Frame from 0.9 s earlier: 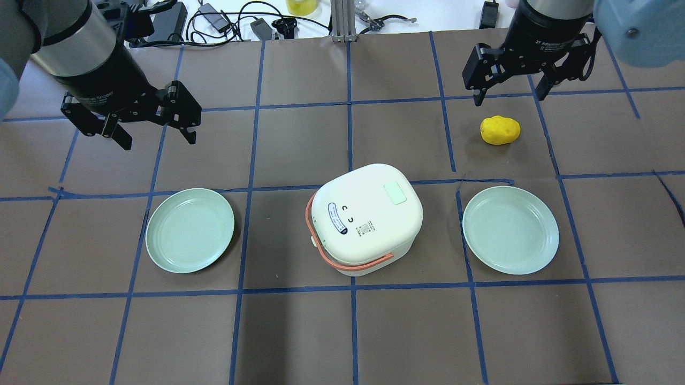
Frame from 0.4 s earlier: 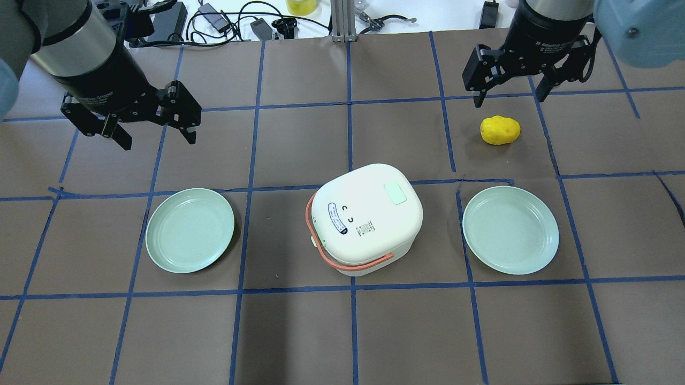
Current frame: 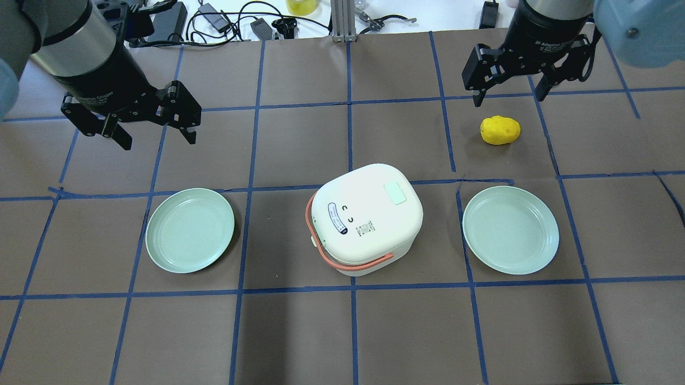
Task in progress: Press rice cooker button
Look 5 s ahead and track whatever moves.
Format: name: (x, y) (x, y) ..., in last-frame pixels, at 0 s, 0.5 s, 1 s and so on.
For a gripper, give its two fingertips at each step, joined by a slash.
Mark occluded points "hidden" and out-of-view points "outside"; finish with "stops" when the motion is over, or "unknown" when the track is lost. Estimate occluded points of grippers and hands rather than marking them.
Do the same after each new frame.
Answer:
robot's right gripper: (479, 101)/(537, 96) (480, 101)/(537, 96) (480, 102)/(538, 96) (463, 102)/(519, 100) (445, 114)/(480, 114) (436, 132)/(438, 132) (417, 166)/(417, 166) (407, 183)/(408, 183) (398, 189)/(399, 189) (399, 196)/(399, 196) (398, 199)/(398, 199)

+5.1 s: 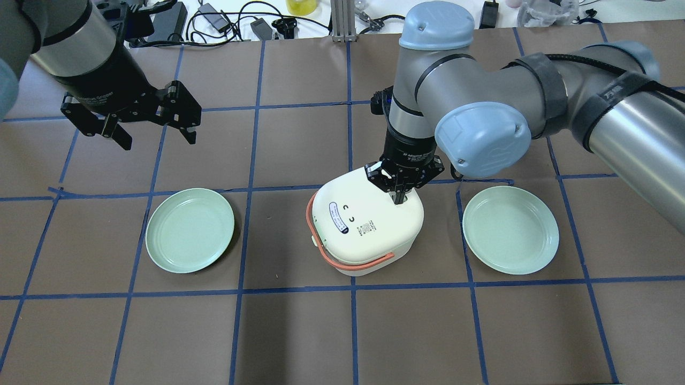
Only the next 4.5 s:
white rice cooker lid: (367, 213) (364, 208) (347, 204) (324, 207) stops
robot's right gripper: (398, 197)/(398, 197) (389, 169)/(392, 169) (374, 105)/(415, 111) (417, 85)/(472, 88) (441, 104)/(495, 100) (461, 110)/(517, 103) (466, 111)/(522, 105) (464, 109)/(522, 103) stops

